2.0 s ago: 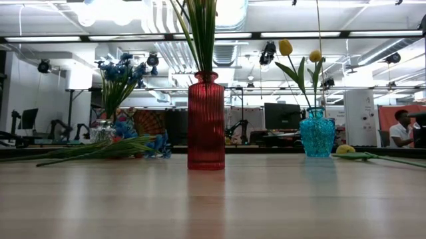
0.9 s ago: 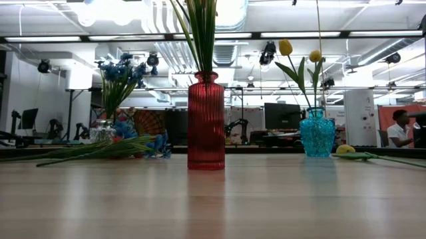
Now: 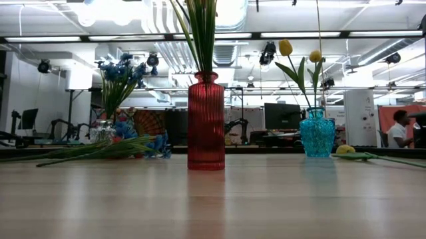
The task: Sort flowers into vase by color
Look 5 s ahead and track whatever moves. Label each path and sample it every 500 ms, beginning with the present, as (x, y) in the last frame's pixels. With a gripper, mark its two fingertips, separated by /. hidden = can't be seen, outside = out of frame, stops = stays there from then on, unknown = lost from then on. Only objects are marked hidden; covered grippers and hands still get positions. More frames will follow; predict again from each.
red flower bunch: (257, 3) (254, 8) (243, 12) (230, 14) (224, 15) stops
robot's left gripper: outside outside outside outside (131, 4)/outside (145, 50)/(140, 38) (157, 88)/(159, 81) (170, 108)/(177, 104) (179, 108)/(188, 103) (179, 109)/(191, 101) (187, 114)/(203, 110)

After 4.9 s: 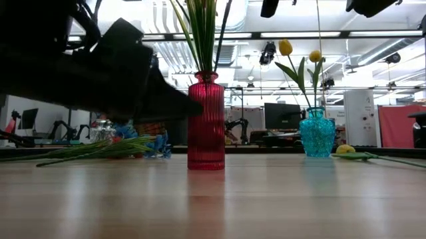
robot's left gripper: (186, 113)/(201, 108) (197, 124)/(214, 120) (201, 123)/(219, 121) (201, 123)/(219, 120) (205, 119)/(224, 117) (204, 120)/(223, 117) (204, 121)/(223, 118) (203, 121)/(222, 120) (202, 123)/(221, 122) stops

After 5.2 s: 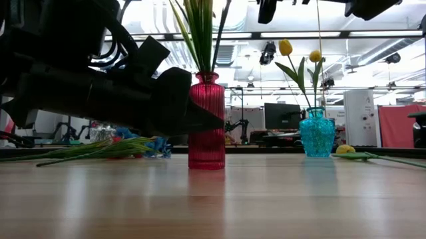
red flower bunch: (224, 15) (222, 21) (220, 27) (217, 33) (217, 36) (216, 43) (214, 46) (213, 50) (209, 54) (210, 57) (210, 61)
robot's left gripper: (205, 123)/(219, 122) (204, 124)/(219, 123) (204, 124)/(219, 123) (203, 126)/(218, 125) (203, 127)/(218, 126) (203, 127)/(218, 126) (203, 127)/(218, 126) (202, 127)/(217, 126) (200, 130)/(217, 130) (200, 119)/(219, 114) (199, 104)/(218, 99)
robot's right gripper: outside outside (210, 17)/(211, 20) (210, 20)/(210, 22) (209, 27)/(209, 27) (210, 36)/(210, 36) (210, 39)/(210, 40) (215, 34)/(217, 47) (228, 27)/(230, 42) (229, 30)/(231, 45) (242, 26)/(243, 42)

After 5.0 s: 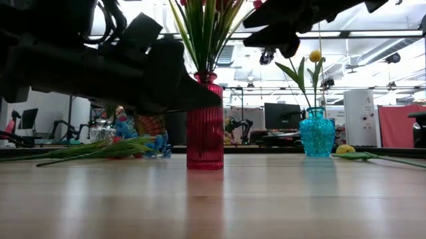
yellow tulip: (369, 157) (369, 157) (369, 157) (369, 157) (369, 157) (361, 154) (339, 121) (304, 66) (301, 38) (306, 44) (310, 55)
robot's left gripper: (199, 103)/(217, 98) (182, 98)/(196, 99) (153, 85)/(155, 83) (113, 68)/(114, 52) (111, 65)/(113, 51) (111, 65)/(113, 51) stops
robot's right gripper: (244, 27)/(245, 42) (291, 53)/(295, 68) (360, 119)/(374, 118) (358, 144)/(373, 141) (355, 158)/(369, 158) (356, 154)/(356, 154) (333, 125)/(333, 125) (285, 47)/(285, 47) (296, 17)/(297, 17) (303, 23)/(304, 23) (310, 38)/(310, 38)

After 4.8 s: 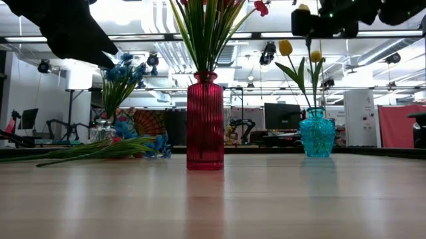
yellow tulip: (309, 53) (311, 58) (311, 65) (310, 78) (310, 88) stops
blue flower bunch: (120, 149) (120, 149) (120, 149) (120, 149) (120, 149) (120, 149) (120, 149) (120, 149) (120, 149) (126, 145) (130, 130)
robot's left gripper: (113, 65)/(116, 53) (113, 65)/(116, 53) (113, 65)/(116, 52) (113, 65)/(116, 52) (103, 74)/(107, 54) (78, 104)/(89, 91) (73, 133)/(88, 132) (79, 147)/(92, 152) (85, 158)/(91, 161) (88, 157)/(89, 157) (88, 132)/(89, 132)
robot's right gripper: (306, 34)/(306, 34) (310, 41)/(311, 41) (307, 45)/(312, 45) (306, 50)/(317, 49) (302, 41)/(316, 40) (303, 28)/(318, 27) (295, 3)/(308, 7) outside (281, 3)/(294, 4) stops

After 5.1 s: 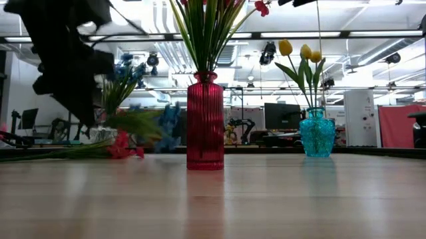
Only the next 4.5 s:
blue flower bunch: (130, 123) (137, 72) (145, 23) (139, 15) hidden hidden hidden hidden hidden hidden
robot's left gripper: (91, 124)/(91, 124) (105, 78)/(105, 77) (121, 39)/(121, 39) (119, 39)/(119, 39) outside outside outside outside outside outside
robot's right gripper: (281, 5)/(294, 6) (280, 5)/(293, 7) (280, 5)/(293, 7) (280, 5)/(293, 7) outside outside outside outside outside outside

